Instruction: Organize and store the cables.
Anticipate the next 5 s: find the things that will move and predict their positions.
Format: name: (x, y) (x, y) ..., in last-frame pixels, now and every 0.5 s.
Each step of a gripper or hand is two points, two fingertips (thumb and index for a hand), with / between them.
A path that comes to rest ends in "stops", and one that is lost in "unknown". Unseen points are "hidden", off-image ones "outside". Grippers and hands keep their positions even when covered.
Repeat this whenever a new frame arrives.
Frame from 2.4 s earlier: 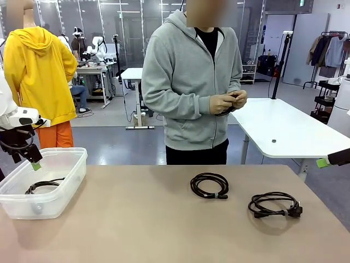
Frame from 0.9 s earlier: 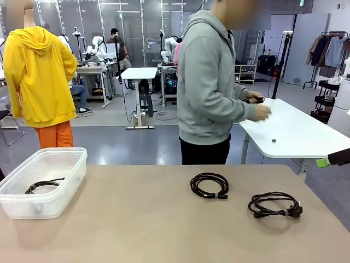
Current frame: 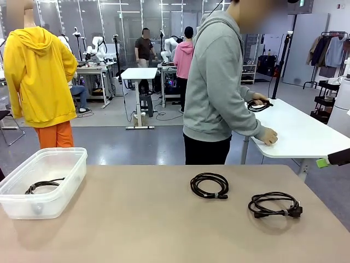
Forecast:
coiled black data cable: (260, 105) (264, 110) (242, 113) (212, 114) (197, 114) (199, 111) (200, 108) (205, 109) stops
small grey cable tie: (274, 141) (265, 122) (239, 115) (211, 111) (193, 108) (198, 107) (204, 106) (209, 107) (210, 108) (208, 110) (205, 111)
hand on the left: (273, 140)/(276, 139) (264, 118)/(266, 121) (238, 112)/(241, 115) (209, 107)/(211, 109) (191, 103)/(193, 106) (197, 103)/(200, 106) (203, 103)/(206, 107) (207, 103)/(210, 108) (209, 104)/(211, 109) (206, 107)/(209, 111) (202, 110)/(205, 114)
hand on the right: (262, 100)/(269, 104) (269, 105)/(276, 108) (249, 110)/(254, 114) (218, 112)/(219, 116) (204, 112)/(205, 117) (205, 107)/(206, 111) (205, 101)/(207, 106) (209, 101)/(210, 106) (211, 102)/(212, 108) (209, 104)/(209, 110) (206, 107)/(206, 112)
robot's right gripper: (336, 163)/(318, 164) (336, 163)/(318, 164) (329, 160)/(313, 165) (308, 153)/(303, 171) (290, 163)/(298, 185) (284, 180)/(292, 201) (282, 196)/(289, 215) (279, 209)/(285, 226) (281, 213)/(285, 224) (285, 219)/(285, 221) (284, 219)/(285, 220)

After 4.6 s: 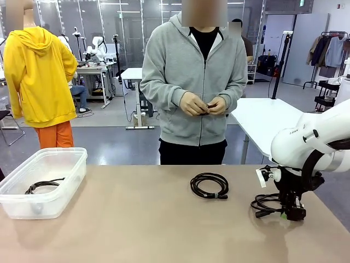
coiled black power cord: (277, 207) (277, 207) (280, 202) (277, 191) (245, 180) (209, 179) (180, 183) (176, 197) (172, 212) stops
hand on the right: (208, 105)/(209, 110) (205, 107)/(206, 113) (206, 108)/(207, 113) (208, 108)/(207, 114) (209, 109)/(208, 114) (208, 110)/(208, 115) stops
robot's right gripper: (284, 219)/(285, 221) (284, 219)/(285, 221) (285, 213)/(285, 215) (286, 184)/(287, 186) (248, 176)/(249, 178) (203, 165)/(204, 167) (180, 178)/(180, 180) (172, 209)/(172, 211) (173, 219)/(173, 229) (174, 210)/(174, 222) (180, 188)/(178, 207)

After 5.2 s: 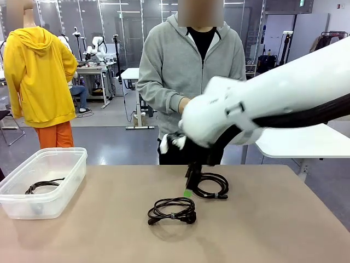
coiled black data cable: hidden hidden (206, 113) (206, 113) (206, 113) (206, 113) (207, 112) (207, 112) (203, 114) (201, 118) (209, 130)
small grey cable tie: hidden hidden (207, 115) (206, 117) (205, 118) (205, 117) (207, 117) (206, 117) (200, 117) (194, 120) (200, 131)
hand on the left: (204, 110)/(207, 115) (206, 111)/(208, 116) (206, 112)/(208, 117) (204, 114)/(206, 119) (203, 116)/(205, 121) (204, 115)/(205, 120) (206, 114)/(207, 119) (205, 114)/(207, 119) (200, 114)/(202, 119) (194, 117)/(196, 122) (190, 119)/(191, 124)
hand on the right: (208, 111)/(207, 117) (208, 112)/(208, 116) (208, 113)/(208, 117) (207, 114)/(207, 119) (207, 116)/(206, 121) (207, 115)/(206, 120) (208, 114)/(208, 119) (207, 113)/(208, 118) (205, 113)/(206, 118) (208, 115)/(206, 120) (219, 127)/(217, 132)
robot's left gripper: outside outside outside outside outside outside outside/(1, 162) (40, 190)/(62, 176) (45, 194)/(66, 179) (80, 194)/(92, 178) (151, 200)/(148, 182)
robot's right gripper: (190, 177)/(187, 194) (244, 166)/(242, 182) (311, 169)/(314, 185) (336, 178)/(340, 193) stops

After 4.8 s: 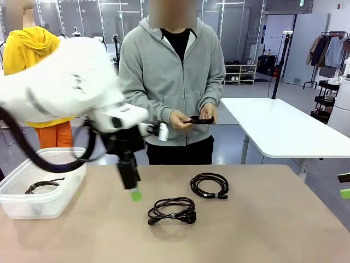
coiled black power cord: (172, 211) (172, 211) (172, 211) (172, 211) (172, 211) (172, 211) (171, 212) (170, 213) (168, 206) (164, 199) (162, 200)
coiled black data cable: (199, 120) (223, 145) (247, 171) (267, 199) (276, 219) (276, 221) stops
small grey cable tie: (191, 121) (213, 147) (234, 173) (251, 200) (258, 217) stops
hand on the left: (190, 119)/(191, 124) outside outside outside outside outside outside outside outside (148, 160)/(144, 164) (148, 157)/(146, 162)
hand on the right: (209, 117)/(206, 121) (234, 141)/(234, 147) (258, 166)/(263, 173) (281, 194)/(290, 204) (287, 210)/(300, 219) (271, 195)/(281, 199) (246, 171)/(251, 176) (221, 151)/(221, 155) (216, 147)/(216, 151) (219, 151)/(219, 155) (223, 157)/(224, 161)
robot's left gripper: (133, 198)/(135, 181) (163, 201)/(157, 183) (166, 201)/(160, 183) (170, 217)/(168, 197) (175, 225)/(172, 204) (176, 231)/(174, 215) (174, 231)/(173, 221) (173, 228)/(173, 225) (172, 209)/(172, 209) (167, 198)/(167, 198) (168, 194)/(167, 191)

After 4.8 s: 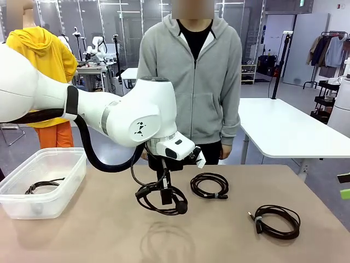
coiled black power cord: (162, 199) (162, 201) (162, 210) (163, 221) (163, 233) stops
hand on the left: (148, 157)/(146, 162) outside outside outside (137, 159)/(133, 163) (139, 159)/(136, 163) (142, 159)/(139, 164) outside outside outside outside
hand on the right: (222, 155)/(222, 159) (225, 161)/(227, 165) (219, 161)/(222, 166) (211, 161)/(214, 166) (203, 161)/(206, 166) (204, 161)/(207, 165) (208, 161)/(209, 165) (206, 162)/(209, 166) stops
robot's left gripper: (166, 198)/(166, 198) (168, 199)/(165, 185) (168, 203)/(165, 188) (169, 210)/(165, 190) (169, 211)/(165, 191) (169, 211)/(165, 191) (180, 216)/(174, 192) (161, 253)/(156, 223) (157, 259)/(153, 228) outside/(159, 233) outside/(162, 236)

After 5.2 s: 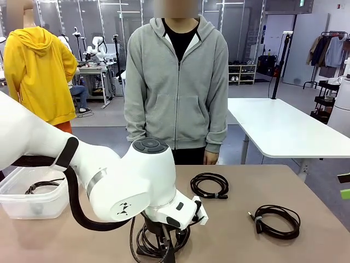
coiled black power cord: (163, 235) (163, 235) (163, 232) (163, 216) (162, 182) (156, 174) (106, 165) (49, 152) (34, 149) (36, 157) (38, 169)
hand on the left: outside outside outside outside (145, 161)/(142, 165) (146, 161)/(143, 165) (146, 161)/(144, 165) (146, 161)/(143, 165) (146, 161)/(143, 165) (142, 161)/(139, 165) (135, 161)/(132, 165)
hand on the right: (205, 161)/(208, 165) (205, 161)/(208, 166) (205, 162)/(208, 166) (205, 162)/(208, 166) (205, 161)/(208, 166) (204, 161)/(207, 165) (204, 161)/(207, 165) (203, 161)/(206, 166) (203, 162)/(206, 166) (198, 162)/(202, 166) (192, 162)/(195, 166)
robot's left gripper: outside/(162, 237) (171, 256)/(169, 250) (171, 256)/(169, 250) (172, 228)/(170, 223) (169, 190)/(167, 185) (168, 193)/(167, 188) (119, 177)/(119, 172) (42, 162)/(41, 158) (42, 159)/(40, 155) (42, 161)/(40, 157) (45, 176)/(43, 173)

